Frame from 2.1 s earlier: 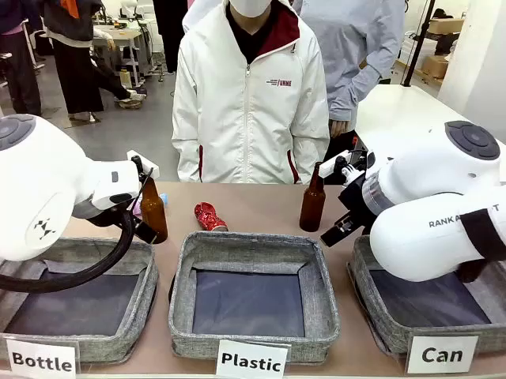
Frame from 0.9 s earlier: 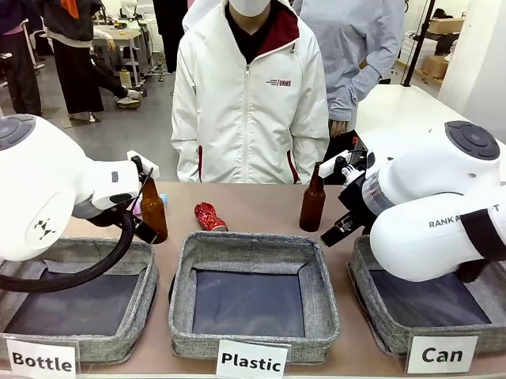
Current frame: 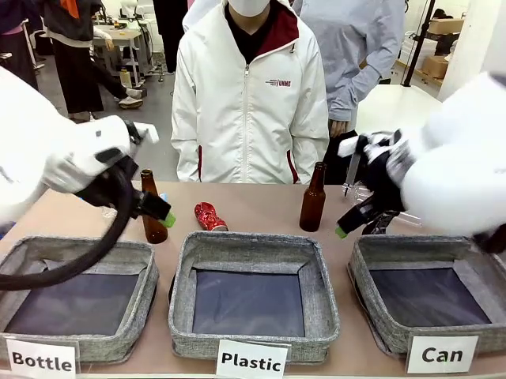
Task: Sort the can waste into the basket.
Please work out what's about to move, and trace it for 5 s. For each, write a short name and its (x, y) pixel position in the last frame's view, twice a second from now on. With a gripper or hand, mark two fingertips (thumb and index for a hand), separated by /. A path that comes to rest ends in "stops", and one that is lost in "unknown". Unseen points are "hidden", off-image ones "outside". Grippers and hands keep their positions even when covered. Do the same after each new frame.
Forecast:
brown glass bottle: (313, 201) (313, 201) (313, 201) (313, 201) (313, 201) (313, 201) (293, 185) (262, 161) (226, 150) (165, 156) (130, 208)
hand on the left: outside outside outside outside outside (206, 182)/(198, 188) (221, 173)/(214, 179) (239, 159)/(234, 166) (218, 147)/(216, 163) (164, 134)/(153, 153) (180, 132)/(174, 145)
hand on the right: outside outside outside outside (292, 178)/(297, 182) (297, 195)/(314, 202) (280, 189)/(293, 203) (254, 159)/(251, 179) (242, 150)/(236, 165) (244, 155)/(239, 165) (243, 158)/(238, 167)
robot's left gripper: (170, 224)/(139, 215) (33, 163)/(31, 179) outside outside outside outside (72, 145)/(44, 153) (116, 156)/(76, 152) (163, 139)/(125, 140) outside outside
robot's right gripper: (368, 219)/(338, 232) (439, 201)/(433, 179) outside outside outside stops

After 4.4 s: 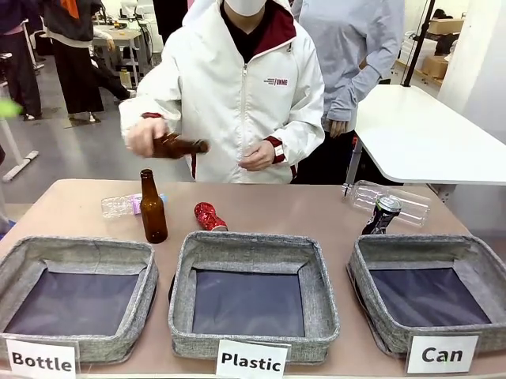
brown glass bottle: (172, 146) (137, 197) (102, 249) (67, 300) (60, 305) (63, 303) (77, 295) (89, 286) (89, 287) (87, 288) (80, 294)
brown glass bottle: (153, 210) (153, 210) (153, 210) (153, 210) (153, 210) (153, 210) (153, 210) (153, 210) (153, 193) (98, 219) (74, 269)
hand on the left: (161, 135)/(149, 155) (177, 132)/(170, 146) (192, 129)/(191, 138) (207, 126)/(213, 130) (229, 136)/(232, 141) (225, 142)/(226, 150) (177, 171)/(157, 173) (172, 212)/(138, 220) (168, 197)/(140, 206) (114, 218)/(80, 230) (82, 262)/(52, 280)
hand on the right: (244, 155)/(240, 164) (243, 158)/(238, 167) (242, 161)/(237, 169) (240, 163)/(236, 171) (235, 165)/(232, 172) (232, 165)/(229, 172) (240, 161)/(236, 170) (252, 161)/(249, 170) (253, 163)/(251, 171) (250, 164)/(248, 174) (250, 166)/(248, 175)
robot's left gripper: (36, 115)/(10, 129) outside outside outside (18, 135)/outside (110, 150)/(68, 153) (150, 177)/(109, 172) (148, 148)/(107, 150) (26, 143)/(2, 162) outside outside

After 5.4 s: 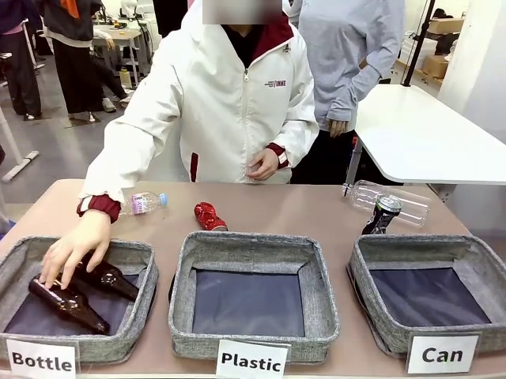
brown glass bottle: (67, 305) (52, 310) (38, 316) stops
brown glass bottle: (97, 276) (89, 284) (77, 298) (81, 295) stops
large clear plastic bottle: (388, 202) (388, 202) (388, 202) (388, 202) (388, 202) (388, 202) (388, 202) (388, 202) (387, 200) (366, 171) (301, 232)
hand on the left: (89, 270)/(63, 287) (133, 188)/(119, 197) (238, 135)/(242, 140) (231, 130)/(236, 135) (227, 127)/(232, 131) (230, 139)/(232, 143) (224, 178)/(217, 185) outside outside outside outside
hand on the right: (249, 165)/(247, 175) (248, 166)/(246, 175) outside outside outside outside outside outside (356, 189)/(391, 183) (349, 171)/(373, 164) (295, 188)/(312, 195)
robot's left gripper: outside outside (55, 163)/(34, 190) (155, 177)/(116, 184) (207, 187)/(169, 193) (215, 187)/(177, 195) (232, 193)/(197, 204) (236, 199)/(202, 213) (238, 209)/(205, 222) (233, 217)/(202, 230) (226, 222)/(197, 235)

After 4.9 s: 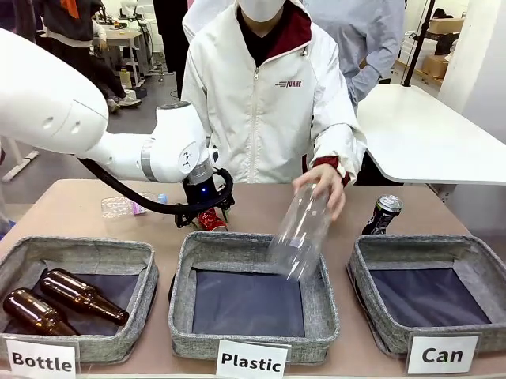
crushed red can: (210, 219) (212, 219) (213, 219) (201, 214) (169, 200) (137, 187) (94, 228) (83, 254) (120, 243) (282, 187) (412, 228)
large clear plastic bottle: (303, 228) (295, 249) (286, 271) (281, 283) stops
small plastic bottle with pink label: (134, 205) (134, 205) (134, 205) (134, 205) (134, 205) (134, 205) (134, 205) (134, 205) (134, 205) (134, 206) (143, 198)
hand on the left: outside outside outside outside outside outside outside outside (198, 167)/(192, 175) (148, 200)/(135, 205) (147, 202)/(131, 206)
hand on the right: (295, 189)/(314, 197) (293, 183)/(306, 189) (292, 177)/(299, 181) (291, 174)/(294, 177) outside outside outside outside outside outside outside
robot's left gripper: (227, 221)/(198, 234) (223, 225)/(202, 234) (216, 229)/(214, 230) (213, 231)/(213, 231) (205, 214)/(205, 214) (169, 182)/(169, 182) (112, 232)/(112, 232) (132, 269)/(132, 269) (134, 263)/(134, 263) (295, 204)/(295, 204) (455, 240)/(455, 240)

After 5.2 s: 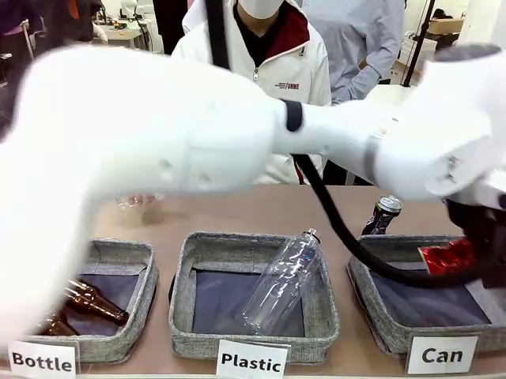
crushed red can: (459, 256) (464, 263) (451, 270) (443, 286) stops
small plastic bottle with pink label: (147, 194) hidden (228, 269) (224, 300) (224, 306) stops
hand on the left: (152, 198)/(136, 202) outside (240, 274)/(226, 285) outside (200, 181)/(194, 186) outside outside outside outside outside outside
robot's left gripper: (487, 273)/(487, 273) (492, 289)/(488, 278) (485, 283)/(477, 258) (491, 281)/(478, 240) (445, 247)/(426, 216) (396, 179)/(373, 164) (292, 197)/(276, 194) (147, 243)/(143, 259) (34, 217)/(46, 255) (60, 225)/(68, 260) (59, 224)/(66, 259)
robot's right gripper: outside outside outside outside outside outside (491, 241)/(487, 197) (480, 250)/(476, 204) (485, 247)/(485, 197) stops

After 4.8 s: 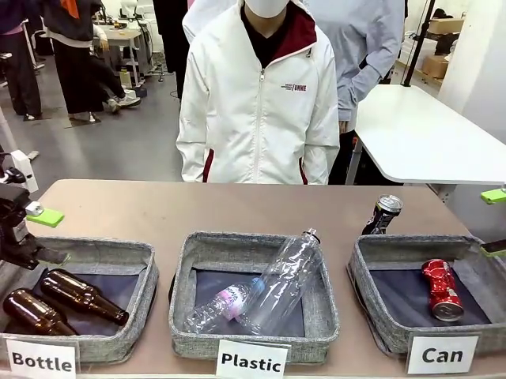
dented black can: (381, 218) (381, 218) (381, 218) (381, 218) (381, 218) (381, 218) (381, 218) (381, 218) (381, 217) (385, 211) (406, 192)
robot's right gripper: (483, 248)/(482, 198) (479, 233)/(479, 196) (440, 204)/(439, 201) (438, 203)/(439, 200) (416, 190)/(428, 205) (399, 202)/(415, 218) (383, 212)/(399, 228) (372, 218)/(389, 234) (362, 219)/(371, 227) (365, 219)/(368, 221) (380, 194)/(381, 195)

